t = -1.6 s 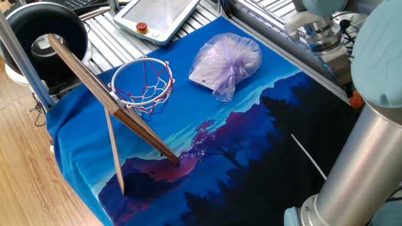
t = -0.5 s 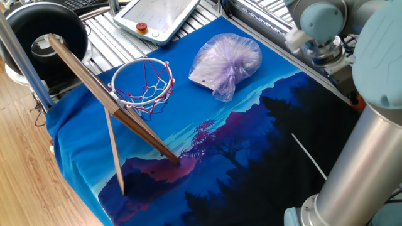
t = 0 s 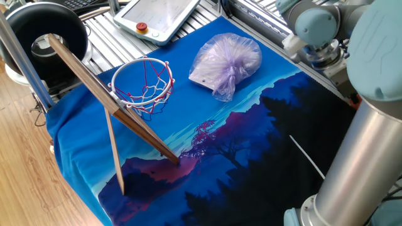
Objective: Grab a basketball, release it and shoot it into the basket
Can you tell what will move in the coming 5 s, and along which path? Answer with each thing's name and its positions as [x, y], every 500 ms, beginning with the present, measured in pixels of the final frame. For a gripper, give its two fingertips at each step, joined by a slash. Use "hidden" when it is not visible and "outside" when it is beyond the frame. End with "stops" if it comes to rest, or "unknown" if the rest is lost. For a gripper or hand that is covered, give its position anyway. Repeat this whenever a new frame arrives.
gripper: [353, 103]/[344, 92] [355, 103]/[345, 92] [356, 105]/[346, 94] [359, 106]/[349, 95] [359, 103]/[353, 96] [358, 98]/[357, 96] [362, 98]/[361, 95] [361, 102]/[360, 100] [361, 104]/[360, 102] [361, 105]/[360, 103] [362, 107]/[361, 105]

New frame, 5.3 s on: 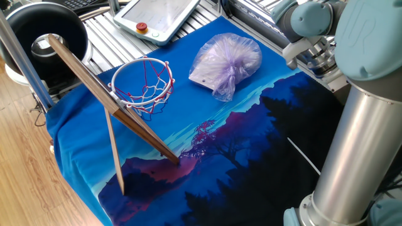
gripper: [359, 108]/[358, 106] [359, 115]/[354, 108] [363, 117]/[355, 106] [367, 115]/[361, 106] [365, 115]/[361, 106] [363, 115]/[360, 104] [362, 116]/[359, 106] [354, 118]/[350, 107] [336, 120]/[332, 108] [336, 121]/[333, 109] [345, 124]/[339, 116]

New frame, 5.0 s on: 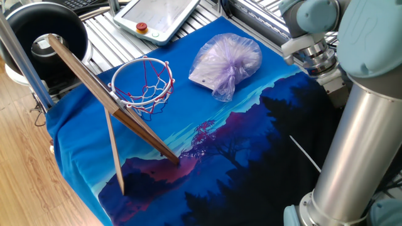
gripper: [343, 123]/[338, 114] [349, 125]/[342, 114] [350, 122]/[346, 113] [360, 122]/[353, 112] [359, 119]/[355, 110] [361, 119]/[357, 110] [365, 117]/[362, 109] [366, 117]/[364, 108] [359, 119]/[358, 109] [345, 121]/[345, 109] [358, 118]/[356, 108]

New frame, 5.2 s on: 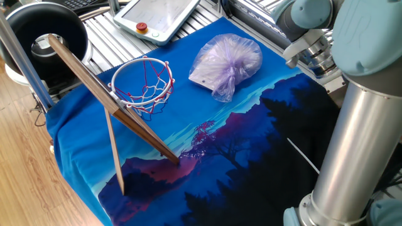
gripper: [363, 116]/[362, 106] [377, 115]/[375, 105] outside outside [382, 127]/[379, 114] [378, 124]/[374, 111] [386, 122]/[381, 108] [394, 119]/[389, 105] [392, 118]/[387, 104] [384, 121]/[380, 107] [374, 125]/[371, 112]

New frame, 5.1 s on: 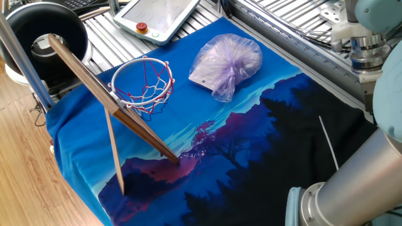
gripper: [374, 125]/[371, 112] [372, 125]/[369, 112] [362, 139]/[360, 124] [371, 139]/[368, 122] [378, 134]/[373, 117] [386, 133]/[379, 117] [390, 134]/[382, 118] [392, 138]/[382, 116] [395, 139]/[384, 118] [399, 141]/[389, 119] [399, 143]/[390, 122]

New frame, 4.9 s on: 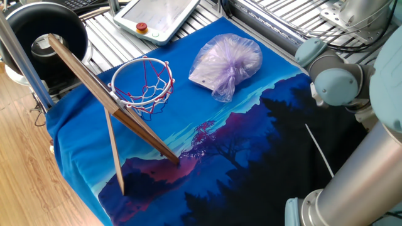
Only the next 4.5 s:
small orange basketball: hidden hidden hidden hidden hidden [350, 125] [332, 122] [326, 116] [319, 109] [318, 106]
gripper: [400, 143]/[390, 121] [397, 142]/[391, 125] [396, 138]/[392, 128] [394, 135]/[393, 132] [389, 126]/[389, 124] [346, 128]/[346, 126] [327, 125]/[327, 122] [324, 119]/[324, 116] [312, 110]/[312, 108] [314, 106]/[314, 103]

